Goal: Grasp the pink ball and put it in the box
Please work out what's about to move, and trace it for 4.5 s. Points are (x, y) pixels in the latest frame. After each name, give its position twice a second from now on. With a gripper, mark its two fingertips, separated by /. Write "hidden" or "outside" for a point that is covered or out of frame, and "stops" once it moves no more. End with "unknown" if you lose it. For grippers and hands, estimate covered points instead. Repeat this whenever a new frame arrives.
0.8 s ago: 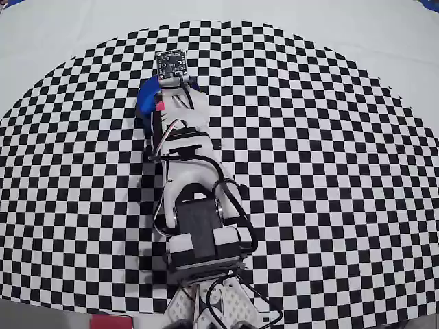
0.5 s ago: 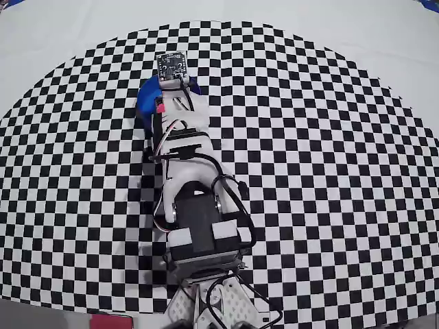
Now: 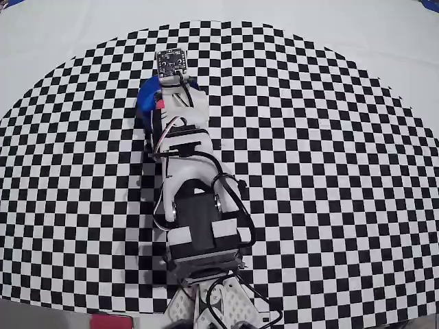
gripper: (185, 65)/(173, 68) (185, 65)/(173, 68) (185, 65)/(165, 69) (185, 63)/(156, 68) (181, 24)/(180, 23) (213, 68)/(213, 68) (215, 125)/(215, 125) (217, 144)/(217, 144) stops

